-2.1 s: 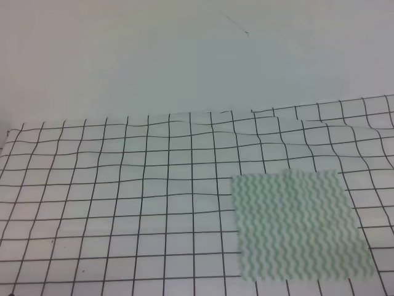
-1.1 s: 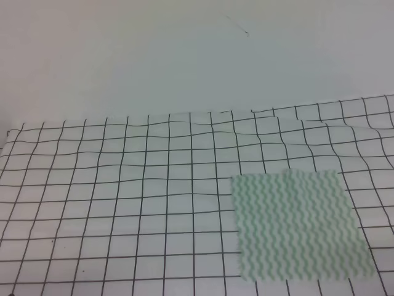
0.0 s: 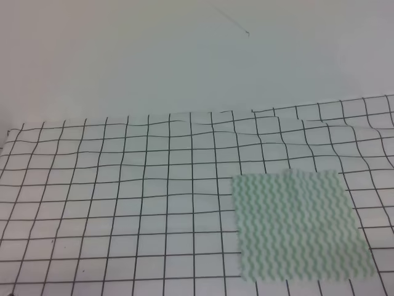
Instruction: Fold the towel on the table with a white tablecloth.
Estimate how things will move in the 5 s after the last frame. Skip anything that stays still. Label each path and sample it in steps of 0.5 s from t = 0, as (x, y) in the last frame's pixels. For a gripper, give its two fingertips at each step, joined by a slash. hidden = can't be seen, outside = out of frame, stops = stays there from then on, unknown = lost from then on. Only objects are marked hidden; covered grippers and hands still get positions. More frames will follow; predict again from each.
green wavy-striped towel: (301, 227) (301, 227) (301, 227) (301, 227) (301, 227) (301, 227) (301, 227) (301, 227) (301, 227) (289, 225) (288, 224)
robot's left gripper: outside outside (1, 278)/(1, 278) (1, 267)/(1, 267) (61, 233)/(61, 233) (128, 223)/(129, 224) (152, 218)/(162, 219) (159, 212)/(169, 213) stops
robot's right gripper: outside outside outside outside outside outside (378, 254)/outside (371, 250)/(391, 249) (365, 265)/(385, 264) (349, 260)/(368, 260) (333, 236)/(349, 235)

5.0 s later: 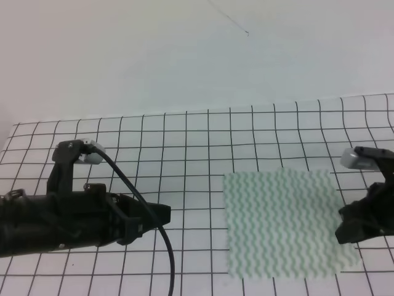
green wavy-striped towel: (288, 224) (289, 225) (289, 225) (289, 225) (287, 224) (282, 215) (277, 200) (279, 195) (281, 192) stops
robot's left gripper: (160, 213)/(171, 213) (160, 213)/(171, 214) (163, 221)/(173, 222) (164, 222)/(174, 223) (164, 221)/(174, 223) (152, 206)/(163, 208) (158, 180)/(168, 183) (162, 186)/(172, 188) (165, 189)/(175, 191) stops
robot's right gripper: (333, 236)/(349, 235) (332, 217)/(347, 214) (357, 241)/(379, 237) (344, 255)/(369, 252) (343, 252)/(347, 252) (329, 216)/(330, 216) (317, 175)/(317, 175) (315, 171)/(316, 172) (310, 151)/(331, 154) (316, 145)/(339, 140) (311, 163)/(330, 155)

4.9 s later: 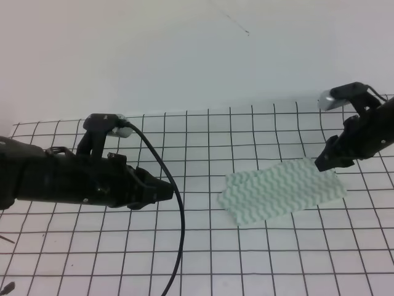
robot's left gripper: (166, 191)/(176, 193) (165, 195)/(175, 197) (167, 198)/(176, 200) (167, 199)/(176, 201) (168, 200)/(177, 202) (168, 200)/(177, 202) (162, 191)/(172, 192) stops
robot's right gripper: (313, 164)/(332, 155) (303, 155)/(318, 144) (298, 165)/(313, 151) (302, 159)/(305, 157) (318, 152)/(318, 152) (318, 164)/(328, 156) (271, 172)/(280, 154) (234, 189)/(236, 169) (232, 192)/(233, 181) (233, 183)/(233, 183) (232, 184)/(234, 171)

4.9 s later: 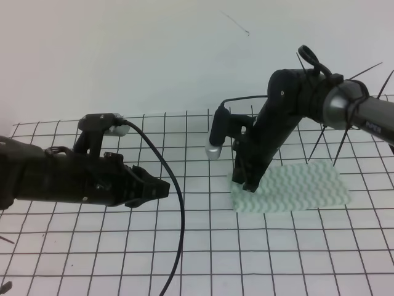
robot's left gripper: (161, 190)/(172, 191) (162, 190)/(172, 191) (190, 171)/(200, 173) (225, 181)/(246, 184) (234, 188)/(254, 191) (234, 167)/(235, 167) (219, 138)/(221, 138) (212, 136)/(229, 139) (211, 138)/(229, 142) stops
robot's right gripper: (233, 183)/(234, 174) (227, 175)/(235, 150) (257, 145)/(269, 128) (314, 142)/(333, 136) (352, 145)/(362, 145) outside outside (347, 167)/(362, 169) (331, 178)/(354, 177) (327, 186)/(350, 186) (329, 190)/(337, 190)

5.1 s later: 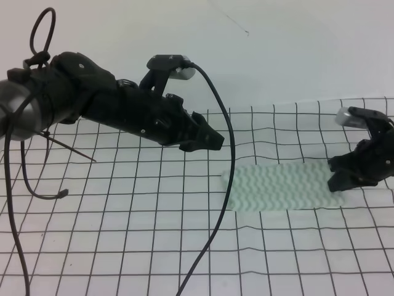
green wavy-striped towel: (284, 187) (280, 189) (260, 190) (254, 191) stops
robot's left gripper: (211, 140)/(229, 144) (212, 142)/(230, 145) (213, 143)/(230, 147) (212, 144)/(230, 148) (212, 145)/(230, 149) (227, 161)/(244, 166) (248, 206)/(266, 212) (243, 214)/(260, 220) (234, 191)/(252, 199) (221, 178)/(239, 185) (211, 161)/(216, 163)
robot's right gripper: (329, 188)/(334, 188) (305, 184)/(308, 184) (261, 187)/(264, 187) (241, 191)/(243, 191) (222, 192)/(236, 190) (258, 183)/(260, 183) (270, 195)/(271, 195) (275, 209)/(275, 209) (269, 187)/(269, 187) (265, 175)/(265, 175) (280, 115)/(280, 115)

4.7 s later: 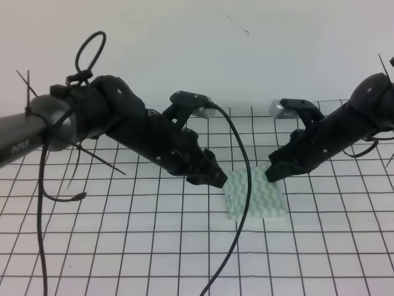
robot's left gripper: (218, 178)/(233, 184) (198, 124)/(198, 124) (111, 51)/(111, 51) (70, 192)/(70, 192) (68, 227)/(68, 227) (18, 246)/(18, 246) outside outside stops
robot's right gripper: (266, 166)/(266, 166) (318, 58)/(318, 58) outside outside outside outside outside outside outside outside outside

